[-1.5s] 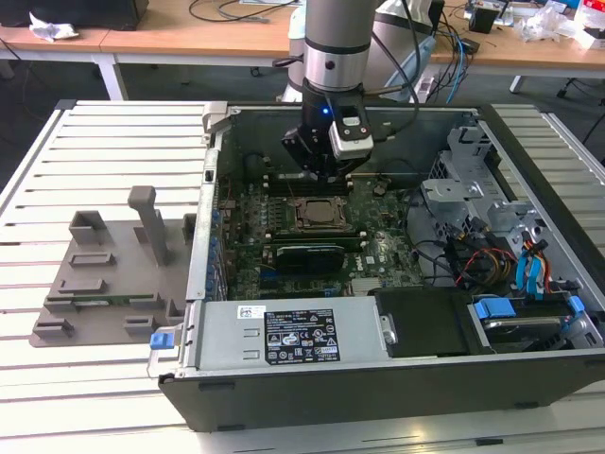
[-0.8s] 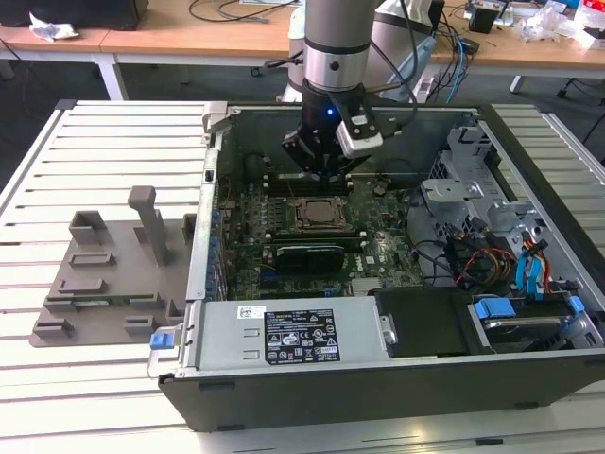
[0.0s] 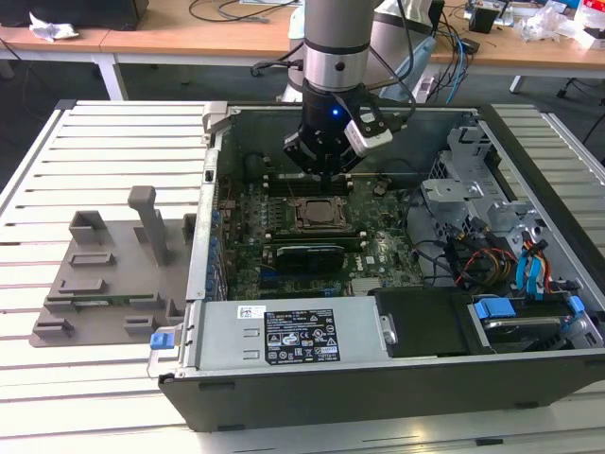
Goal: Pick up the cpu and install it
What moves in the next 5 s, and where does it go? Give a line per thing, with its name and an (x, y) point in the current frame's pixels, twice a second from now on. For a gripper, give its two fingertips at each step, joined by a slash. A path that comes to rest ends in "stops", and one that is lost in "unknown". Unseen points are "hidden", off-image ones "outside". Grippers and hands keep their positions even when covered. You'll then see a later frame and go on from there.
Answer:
gripper: (324, 192)/(324, 192) (324, 192)/(324, 192) (324, 188)/(324, 188) (322, 188)/(322, 188) (315, 188)/(315, 188) (307, 187)/(306, 187) (295, 187)/(295, 187) (278, 183)/(278, 183) (276, 177)/(275, 177) stops

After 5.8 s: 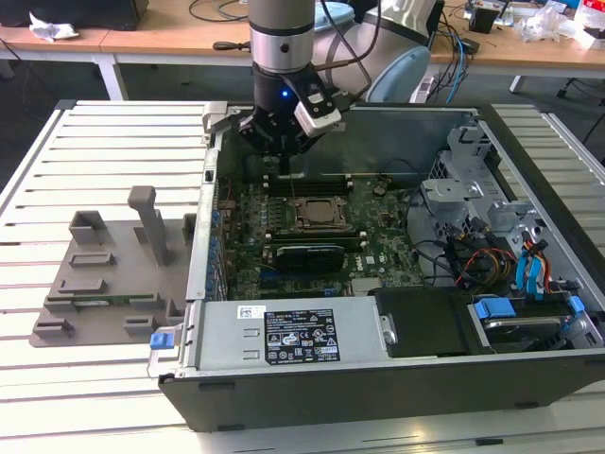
thin metal CPU socket lever: (293, 188) (306, 189) (314, 189) stops
gripper: (285, 173)/(285, 173) (293, 173)/(293, 173) (299, 173)/(299, 173) (304, 173)/(303, 173) (306, 176)/(306, 177) (308, 180)/(307, 180) (309, 182)/(308, 182) (309, 184)/(308, 184) (309, 187)/(308, 187) (310, 187)/(310, 187) (315, 191)/(315, 191)

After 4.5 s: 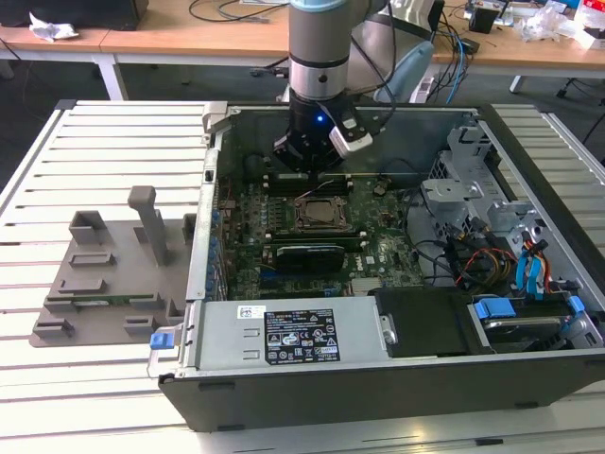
gripper: (310, 187)/(310, 187) (315, 191)/(315, 191) (323, 193)/(322, 193) (327, 197)/(327, 197) (328, 197)/(327, 197) (329, 196)/(328, 196) (330, 196)/(329, 196) (330, 200)/(330, 201) (331, 203)/(331, 203) (332, 198)/(332, 198) (333, 194)/(332, 194)

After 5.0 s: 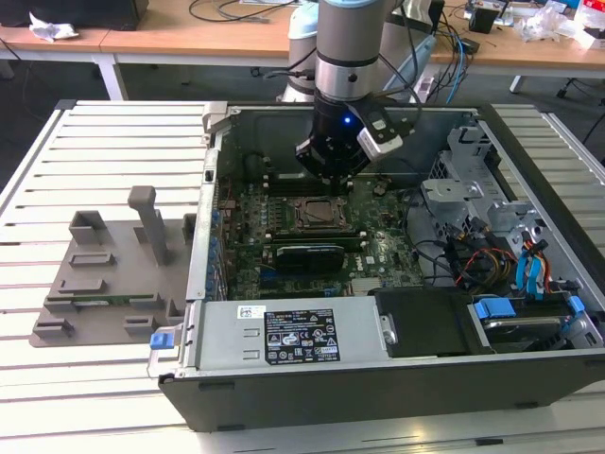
gripper: (333, 194)/(332, 194) (334, 190)/(333, 190) (334, 188)/(334, 188) (334, 188)/(334, 188) (334, 188)/(334, 188) (335, 192)/(334, 192) (336, 200)/(336, 200) (338, 208)/(338, 208) (339, 211)/(338, 211) (339, 214)/(339, 214) (340, 217)/(339, 217)

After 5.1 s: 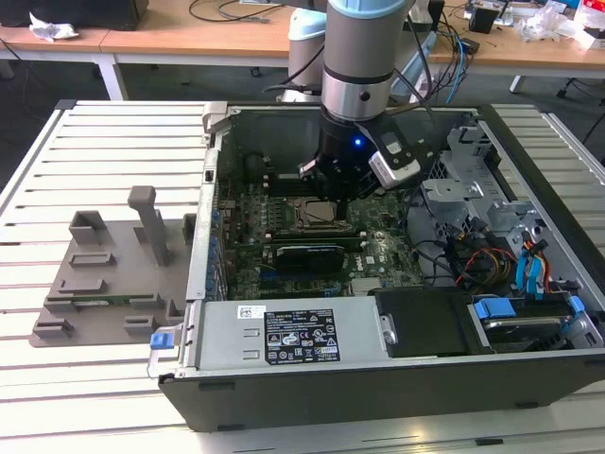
gripper: (340, 218)/(340, 218) (341, 223)/(340, 223) (336, 219)/(336, 219) (329, 219)/(329, 219) (322, 223)/(322, 223) (312, 226)/(312, 226) (303, 228)/(302, 228) (295, 231)/(294, 231) stops

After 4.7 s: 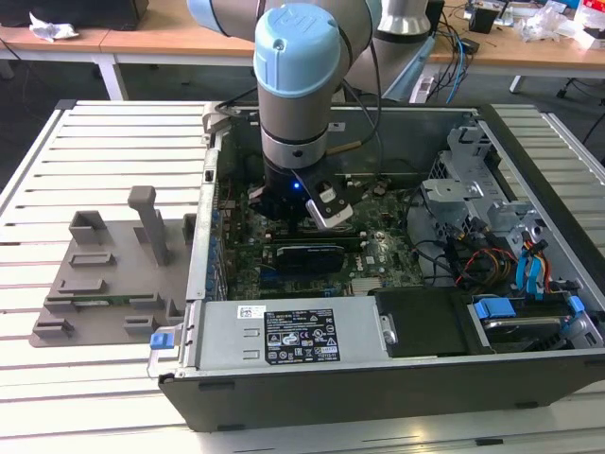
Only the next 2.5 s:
gripper: (293, 229)/(292, 229) (293, 226)/(293, 226) (302, 226)/(302, 226) (312, 221)/(312, 221) (315, 213)/(315, 213) (321, 205)/(320, 205)

